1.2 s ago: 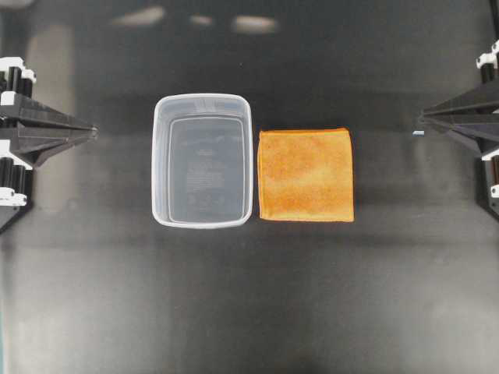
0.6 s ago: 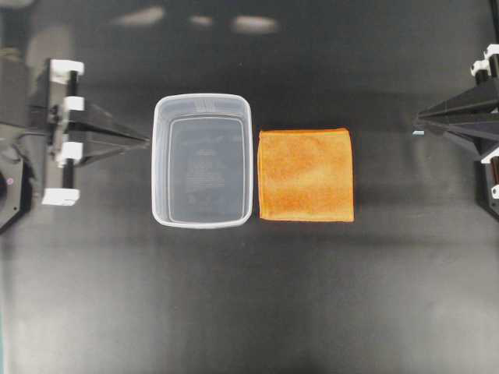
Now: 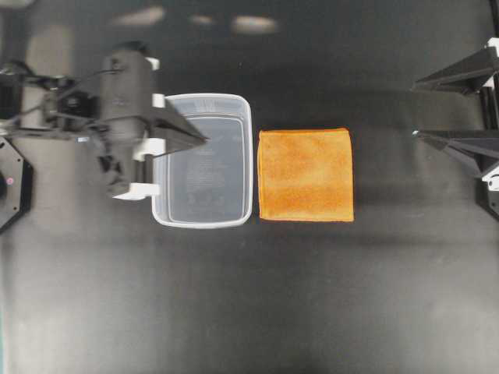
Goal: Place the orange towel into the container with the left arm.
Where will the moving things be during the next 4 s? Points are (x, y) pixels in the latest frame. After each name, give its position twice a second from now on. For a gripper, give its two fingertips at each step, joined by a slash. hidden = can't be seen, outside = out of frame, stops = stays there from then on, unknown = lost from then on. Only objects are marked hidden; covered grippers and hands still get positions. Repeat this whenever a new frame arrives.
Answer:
orange towel: (306, 175) (306, 175) (306, 175) (306, 175) (285, 170) (247, 162) (209, 153) (203, 150) (205, 149)
left gripper: (207, 139)/(207, 143) (279, 107)/(272, 166) (310, 131)/(304, 183) (308, 148)/(304, 193) (282, 144)/(277, 188) (245, 128)/(237, 176) (207, 111)/(197, 165) (195, 108)/(185, 162) (192, 108)/(183, 161)
right gripper: (412, 87)/(414, 135) (431, 79)/(437, 128) (447, 89)/(454, 140) (446, 96)/(455, 146) (449, 92)/(459, 143) (454, 86)/(463, 137) (459, 79)/(467, 131) stops

